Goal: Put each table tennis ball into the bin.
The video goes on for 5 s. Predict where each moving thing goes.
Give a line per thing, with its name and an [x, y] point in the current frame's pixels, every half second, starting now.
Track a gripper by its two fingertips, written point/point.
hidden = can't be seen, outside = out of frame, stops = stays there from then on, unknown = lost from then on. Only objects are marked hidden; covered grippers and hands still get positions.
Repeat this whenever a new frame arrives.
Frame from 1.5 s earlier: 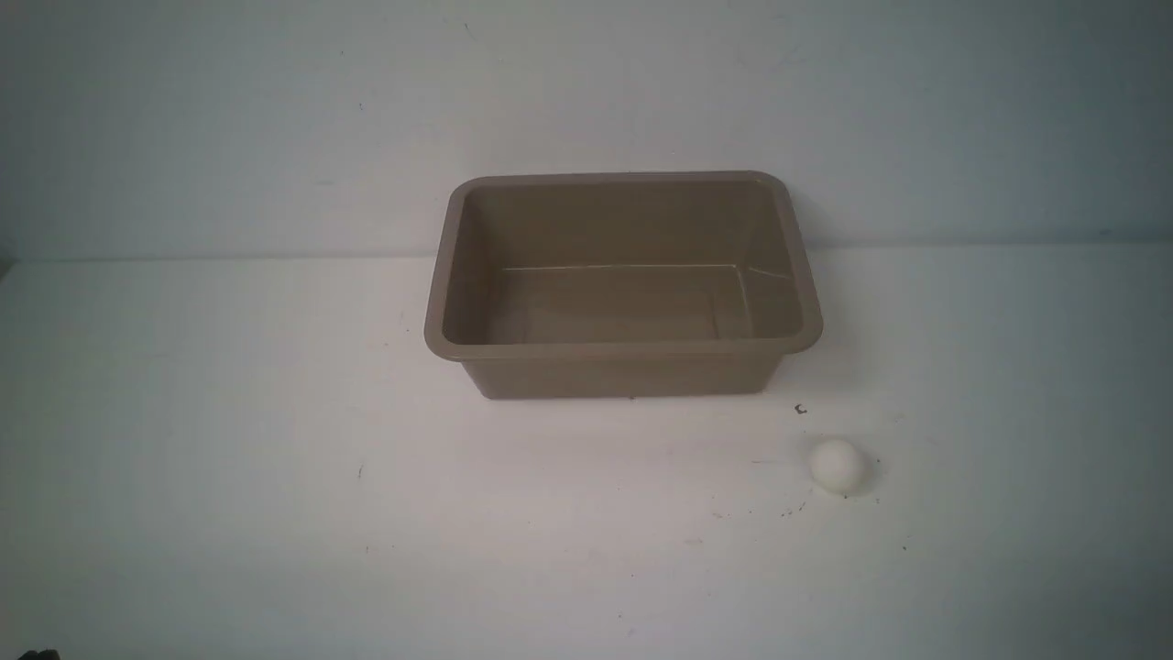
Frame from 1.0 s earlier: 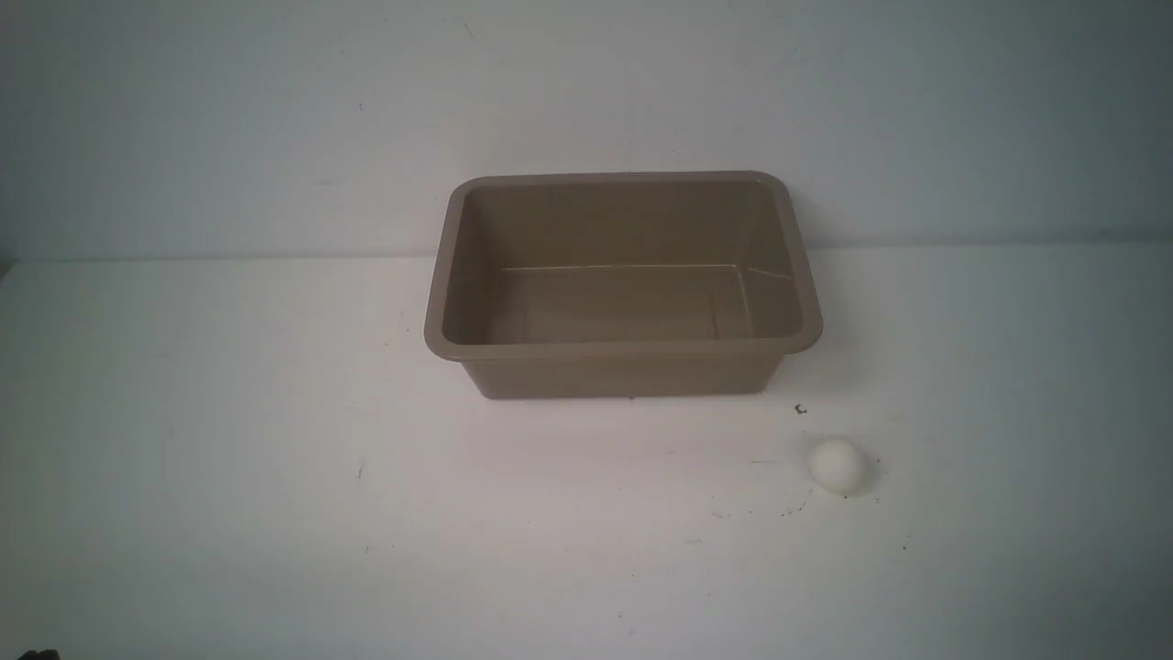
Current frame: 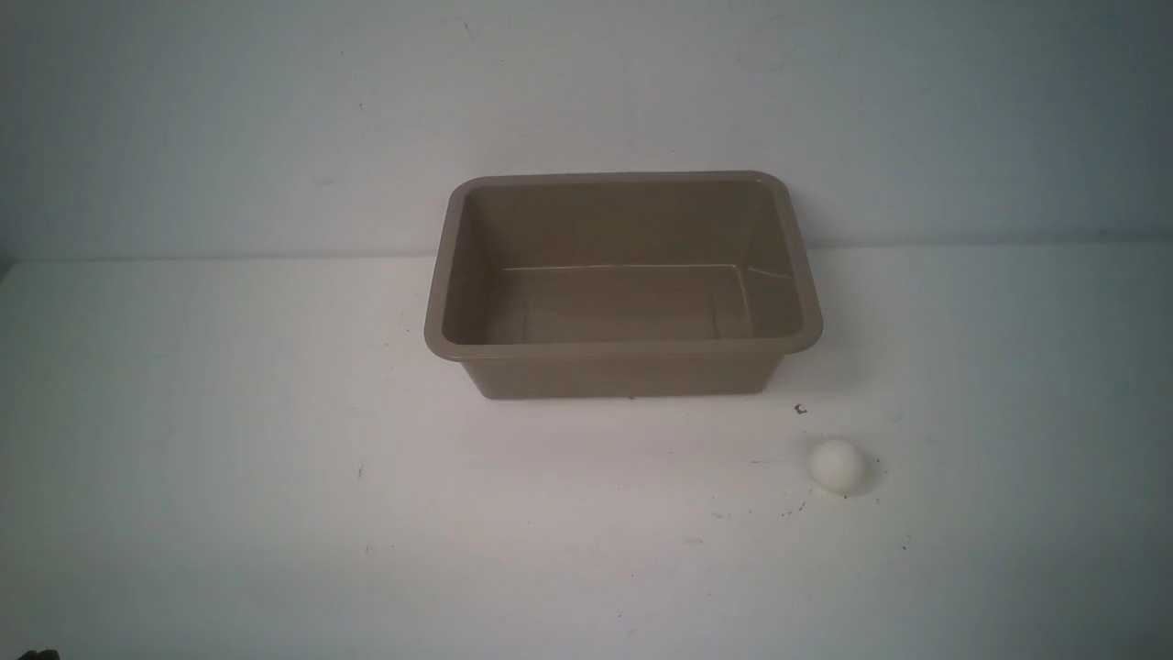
robot's right gripper: outside outside outside outside outside [1130, 123]/[1130, 123] [1018, 190]/[1018, 190] [1060, 81]/[1060, 81] outside outside outside

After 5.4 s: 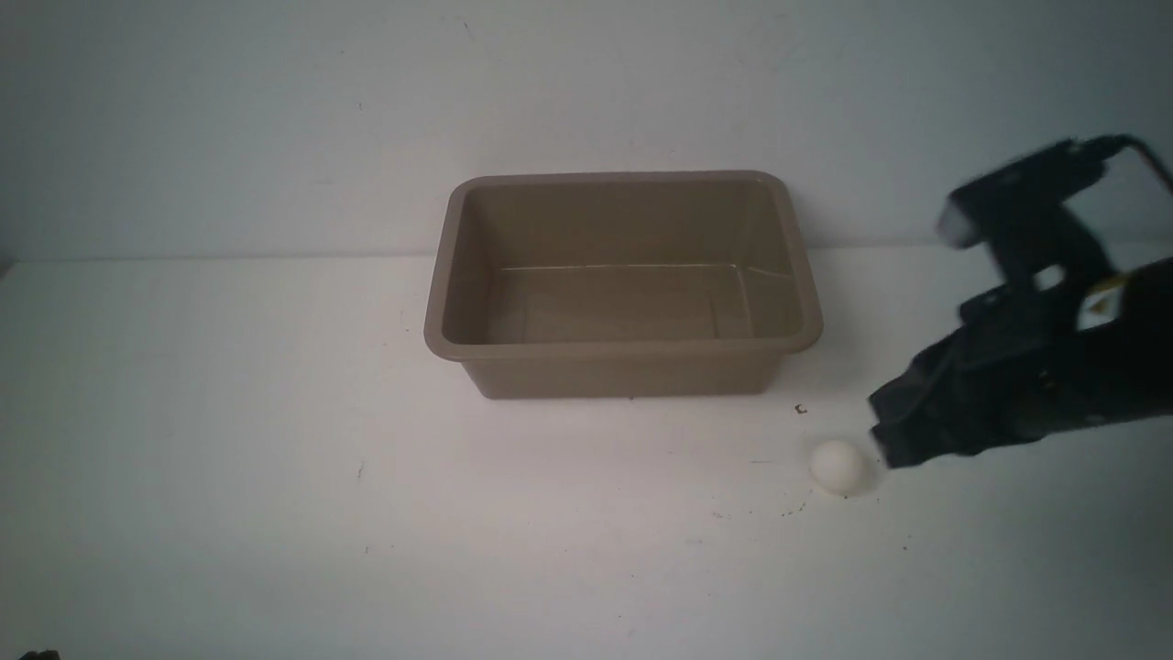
white table tennis ball: [838, 466] [838, 466] [838, 466] [838, 466] hidden hidden hidden hidden hidden hidden [658, 358]
robot's right gripper: [892, 404]/[893, 404] [874, 446]/[878, 443] [815, 436]/[863, 405] [791, 448]/[844, 415] [813, 471]/[868, 445] [819, 480]/[861, 458] [847, 439]/[893, 416] [752, 238]/[797, 218] [699, 296]/[740, 279] [684, 289]/[734, 270] outside

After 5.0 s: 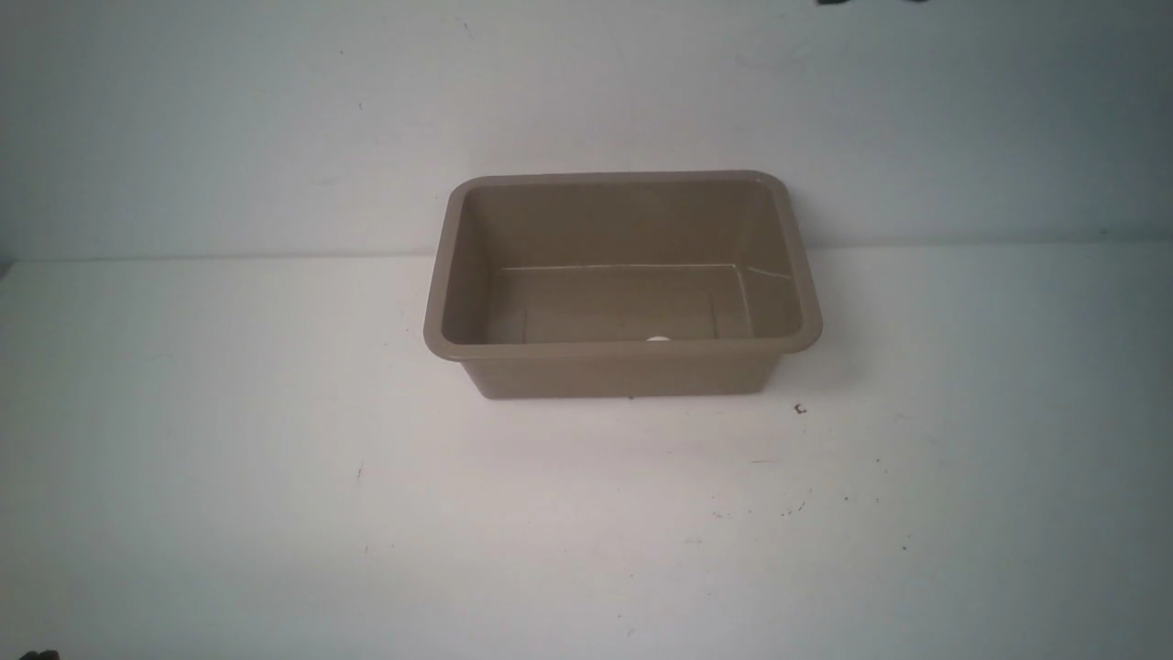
robot's right gripper: outside [1055, 259]/[1056, 259] [999, 440]/[999, 440] [997, 441]/[998, 441] outside outside outside outside outside outside outside

